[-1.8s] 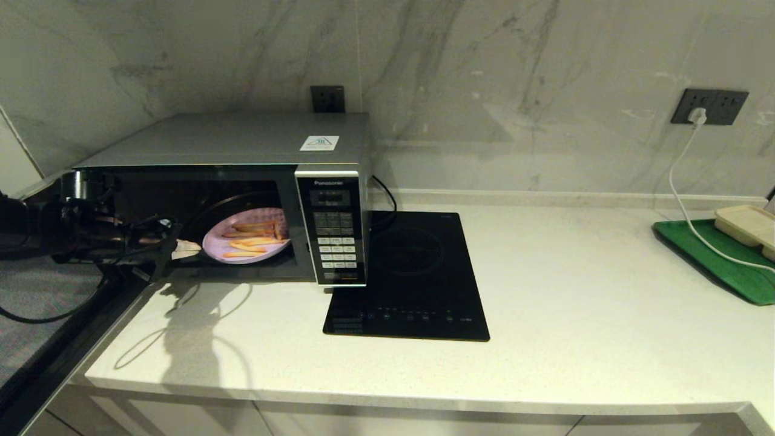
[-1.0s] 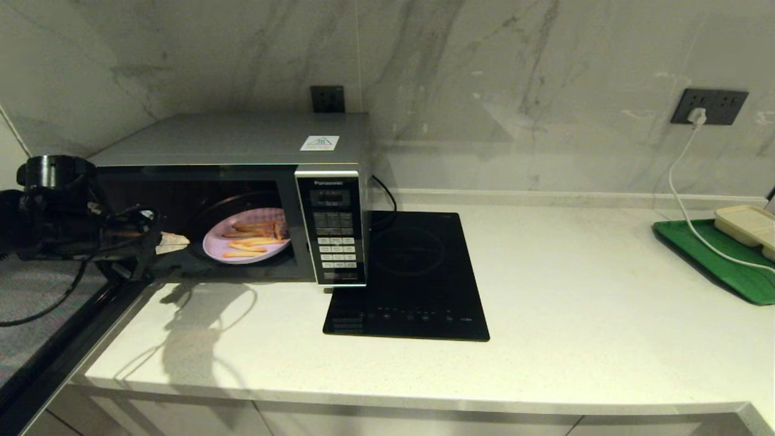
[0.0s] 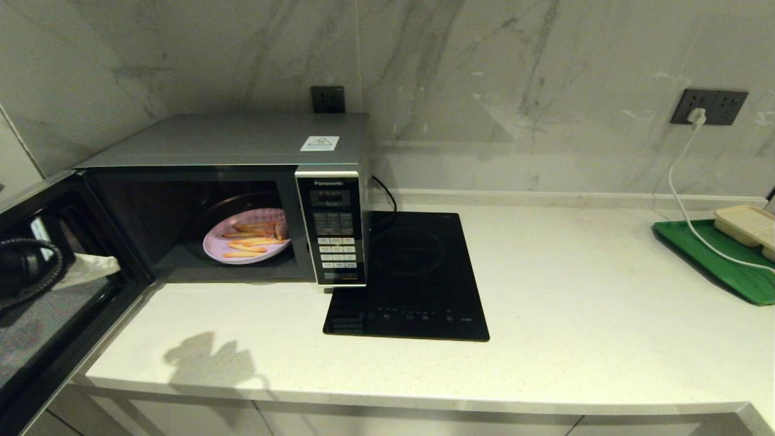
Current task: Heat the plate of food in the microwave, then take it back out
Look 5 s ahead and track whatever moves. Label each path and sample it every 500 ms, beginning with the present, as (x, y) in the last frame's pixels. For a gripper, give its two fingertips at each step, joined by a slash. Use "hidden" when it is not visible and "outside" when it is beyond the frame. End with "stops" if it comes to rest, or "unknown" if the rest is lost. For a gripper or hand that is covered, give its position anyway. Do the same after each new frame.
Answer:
silver microwave door with dark window: (46, 309) (46, 309) (46, 309) (47, 310) (54, 314) (82, 310) (156, 273) (185, 244) (190, 237) stops
robot's left gripper: (110, 271)/(111, 270) outside outside outside outside outside (100, 293)/(102, 292) (139, 293)/(141, 293) (223, 273)/(225, 273) (257, 243)/(259, 243) (274, 234)/(275, 234)

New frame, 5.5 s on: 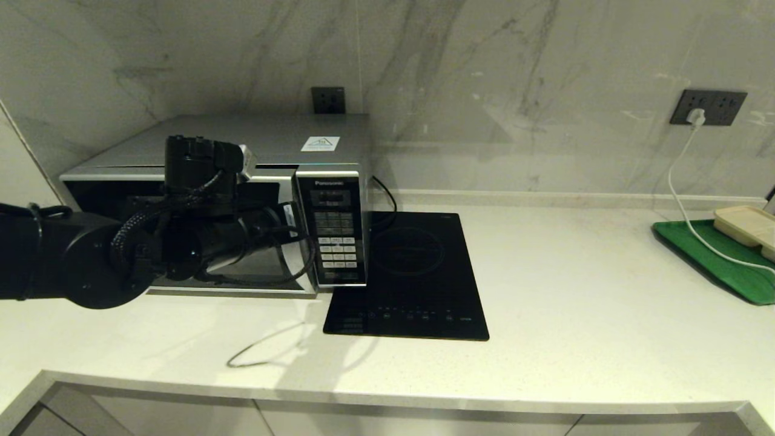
robot's left gripper: (288, 223)/(290, 223) (288, 225)/(289, 225) (277, 212)/(278, 212) (286, 244)/(287, 244) (281, 313)/(283, 313) (320, 305)/(321, 306) (341, 309)/(342, 310) (343, 305)/(344, 306) (340, 295)/(341, 296) stops

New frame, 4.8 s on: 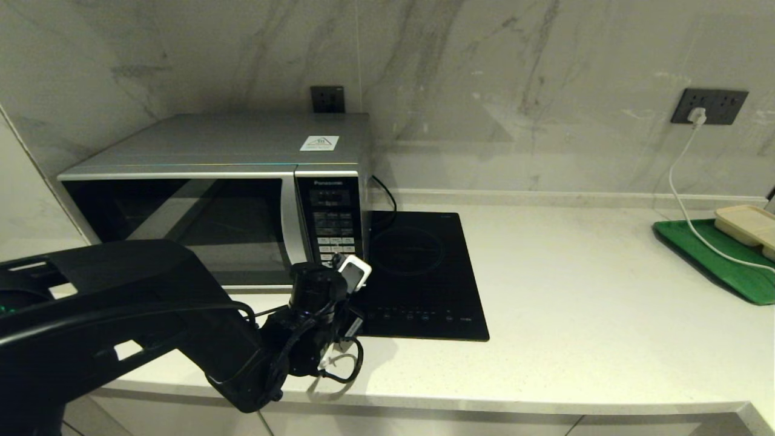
robot's left gripper: (341, 294)/(342, 295) (338, 297)/(339, 298) (276, 316)/(278, 317) (174, 298)/(176, 299) outside outside outside outside outside outside outside

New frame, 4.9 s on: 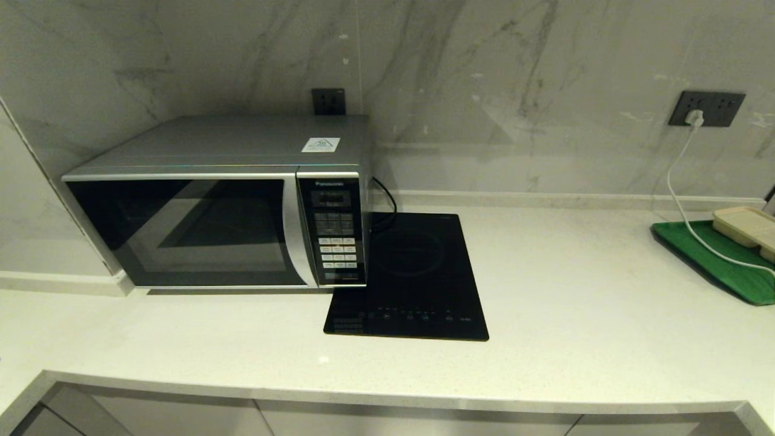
robot's left gripper: outside (162, 291)/(164, 291) (223, 282)/(223, 282) (227, 294)/(228, 294) (238, 284)/(243, 293) (245, 292)/(253, 304) (255, 280)/(261, 292) (277, 254)/(287, 272) (292, 257)/(302, 280) (293, 253)/(303, 275) (301, 252)/(311, 272)

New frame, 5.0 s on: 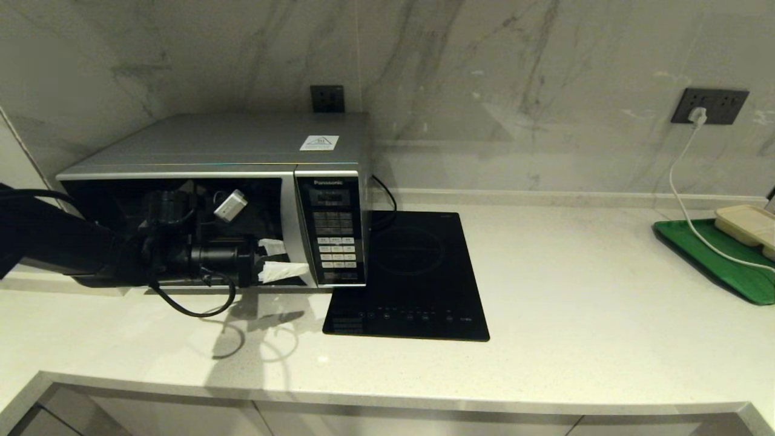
robot's left gripper: (301, 252)/(311, 272) (291, 254)/(296, 261) (288, 262)/(294, 275) (282, 257)/(290, 275) (302, 255)/(311, 276) (282, 253)/(292, 274) (283, 252)/(292, 274) (294, 255)/(304, 276) (284, 250)/(297, 277) (282, 250)/(295, 277) (305, 253)/(319, 279)

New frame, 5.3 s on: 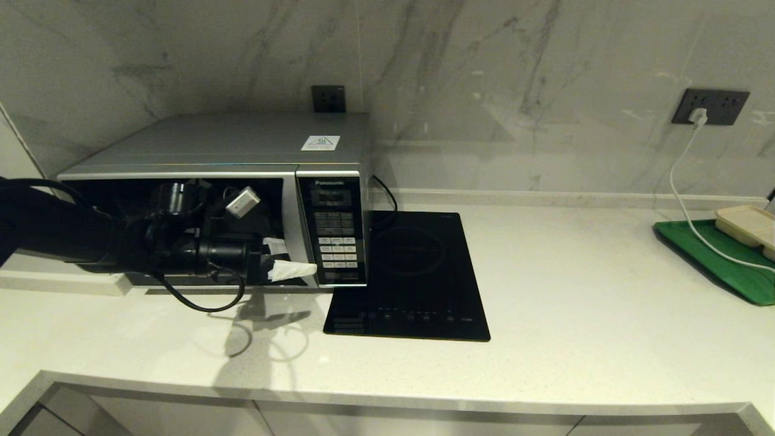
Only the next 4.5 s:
silver microwave door with dark window: (190, 230) (188, 236) (187, 242) (182, 248) (172, 261) (149, 280) (111, 299) (72, 313) (53, 314) (46, 310)
robot's left gripper: (310, 255)/(323, 277) (298, 270)/(307, 282) (269, 272)/(279, 285) (196, 269)/(205, 280) (121, 212)/(122, 213) (151, 120)/(153, 120) (140, 136)/(143, 137) (140, 200)/(142, 200) (175, 280)/(177, 280) (167, 281)/(169, 281)

